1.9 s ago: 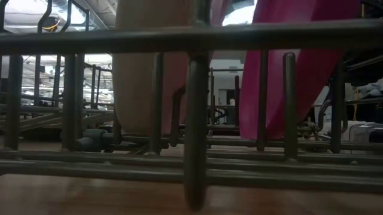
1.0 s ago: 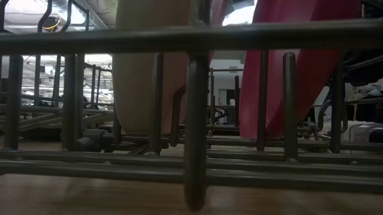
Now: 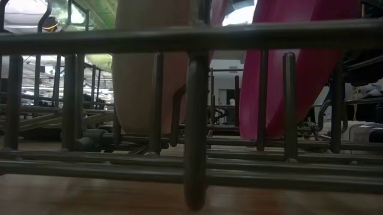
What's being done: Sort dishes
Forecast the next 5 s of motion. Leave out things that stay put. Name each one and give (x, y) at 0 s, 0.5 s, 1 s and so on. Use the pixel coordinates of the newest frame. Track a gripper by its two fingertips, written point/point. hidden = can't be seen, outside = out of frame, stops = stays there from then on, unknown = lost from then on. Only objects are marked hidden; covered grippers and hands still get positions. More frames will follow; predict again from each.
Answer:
transparent green plate: (111, 9) (102, 14) (113, 3) (114, 0) (99, 17) (111, 27) (108, 30) (99, 48) (101, 51) stops
grey wire dish rack: (189, 102) (189, 102) (189, 102) (189, 102) (183, 101) (180, 101) stops
cream plate: (168, 45) (168, 45) (168, 45) (168, 45) (161, 44) (160, 44) stops
robot's left gripper: outside outside outside outside outside outside outside outside outside outside (73, 19)/(78, 16)
robot's right gripper: (316, 74)/(305, 77) (316, 74)/(305, 77) (316, 75)/(305, 78) (316, 75)/(305, 77) (316, 75)/(305, 78) (317, 75)/(305, 78) (317, 75)/(305, 78) (316, 75)/(305, 77) (316, 74)/(305, 77) (315, 72)/(304, 75) (305, 74)/(298, 77)

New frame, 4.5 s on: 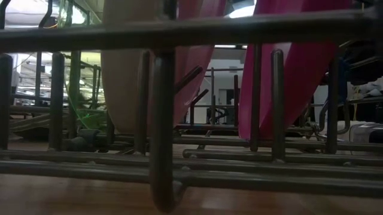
transparent green plate: (101, 51) (101, 51) (101, 51) (101, 51) (101, 51) (101, 51) (101, 51) (103, 50) (108, 49) (112, 47) (116, 45)
grey wire dish rack: (177, 101) (177, 101) (177, 101) (177, 101) (177, 101) (177, 101) (177, 101) (180, 101) (186, 101) (192, 100) (197, 99)
cream plate: (157, 44) (157, 44) (157, 44) (157, 44) (157, 44) (157, 44) (157, 44) (161, 44) (170, 43) (177, 41) (182, 40)
pink plate: (293, 47) (293, 47) (293, 47) (293, 47) (293, 47) (293, 47) (293, 47) (298, 46) (311, 46) (323, 45) (330, 43)
robot's left gripper: outside (73, 19)/(78, 16) (58, 51)/(63, 51) (58, 96)/(63, 95) (54, 111)/(59, 110) (54, 119)/(60, 118) (46, 126)/(55, 124) (49, 127)/(57, 124) (43, 133)/(52, 131) (49, 131)/(51, 131) (53, 128)/(54, 127)
robot's right gripper: (315, 72)/(304, 75) (305, 74)/(298, 77) (305, 74)/(298, 77) (306, 74)/(299, 78) (309, 74)/(300, 77) (313, 73)/(303, 77) (313, 72)/(303, 77) (313, 72)/(303, 76) (313, 72)/(303, 76) (313, 72)/(303, 76) (308, 71)/(300, 75)

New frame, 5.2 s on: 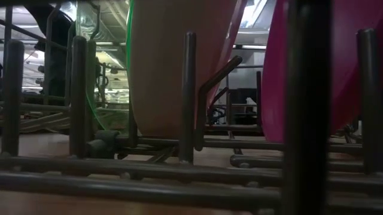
robot's left gripper: (59, 122)/(60, 122) (70, 107)/(70, 107) (74, 103)/(74, 103) (82, 100)/(82, 100) (100, 94)/(100, 94) (111, 88)/(111, 88) (121, 81)/(121, 81) (128, 75)/(128, 75) (129, 74)/(129, 74) (130, 73)/(130, 73) (139, 62)/(139, 62)
robot's right gripper: (304, 59)/(297, 65) (300, 45)/(294, 52) (294, 52)/(290, 60) (266, 13)/(262, 23) (209, 42)/(207, 50) (179, 56)/(178, 64) (181, 77)/(181, 85) (178, 78)/(178, 86) (176, 79)/(176, 86) (178, 83)/(179, 91) (176, 85)/(177, 91)

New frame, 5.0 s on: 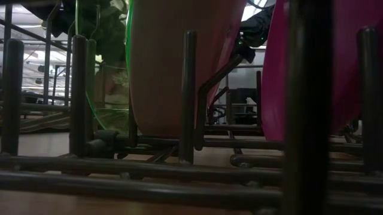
red floral bowl: (142, 96) (142, 93) (142, 93) (140, 76) (138, 60) hidden hidden (228, 13) (239, 20) (254, 21) (266, 35)
robot's left gripper: (139, 62)/(139, 62) (140, 60)/(140, 60) (140, 59)/(140, 59) (140, 57)/(140, 57) (151, 35)/(151, 32) outside outside outside outside outside outside
robot's right gripper: (176, 85)/(177, 91) (168, 73)/(169, 80) (159, 93)/(160, 99) (156, 90)/(156, 91) (155, 77)/(155, 79) (168, 31)/(168, 33) outside/(217, 2) (254, 9)/(254, 11) (254, 12)/(255, 14) (265, 10)/(265, 12) (278, 22)/(279, 24)

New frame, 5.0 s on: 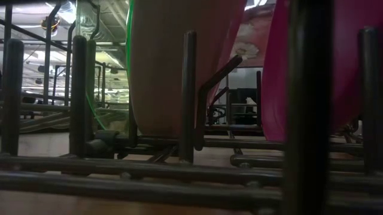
transparent green plate: (117, 44) (117, 44) (83, 41) (83, 41) (83, 41) (78, 40) (73, 39) (85, 43) (96, 47) (142, 54) (159, 59)
red floral bowl: (266, 35) (281, 41) (284, 21) hidden hidden hidden hidden hidden (341, 15) (332, 22) (312, 29)
grey wire dish rack: (199, 99) (199, 99) (183, 99) (183, 99) (183, 99) (180, 99) (177, 99) (175, 98) (174, 98) (171, 96) (168, 94)
cream plate: (184, 39) (184, 39) (163, 37) (163, 37) (163, 37) (160, 36) (156, 36) (161, 40) (166, 44) (197, 53) (206, 58)
pink plate: (332, 43) (332, 43) (323, 41) (323, 41) (323, 41) (321, 40) (317, 39) (299, 45) (280, 50) (275, 57) (265, 61)
robot's left gripper: outside outside outside (163, 1)/(163, 1) (163, 1)/(163, 1) (163, 1)/(163, 1) outside outside outside (151, 17)/(151, 17) (157, 27)/(157, 27)
robot's right gripper: (278, 22)/(279, 24) (295, 26)/(296, 29) outside outside outside outside outside outside outside outside (292, 8)/(296, 9)

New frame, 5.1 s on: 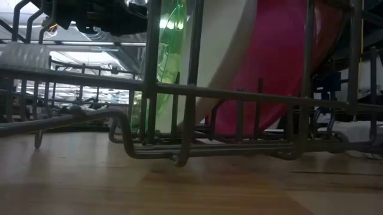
red floral bowl: (308, 30) (296, 33) (284, 41) (282, 43) (279, 49) (277, 53) (276, 57) stops
cream plate: (206, 59) (199, 61) stops
pink plate: (263, 62) (249, 63) (241, 64) stops
robot's left gripper: (157, 27)/(157, 27) (156, 28)/(156, 28) (156, 28)/(156, 28) (156, 28)/(156, 28) (155, 30)/(155, 30) (154, 31)/(154, 31) (154, 32)/(154, 32) (153, 28)/(153, 28) outside outside (87, 20)/(86, 20)
robot's right gripper: (291, 9)/(294, 10) (287, 14)/(292, 16) (273, 21)/(281, 23) (252, 22)/(260, 25) (252, 23)/(260, 26) (243, 21)/(260, 29) (238, 9)/(256, 20) outside outside outside outside

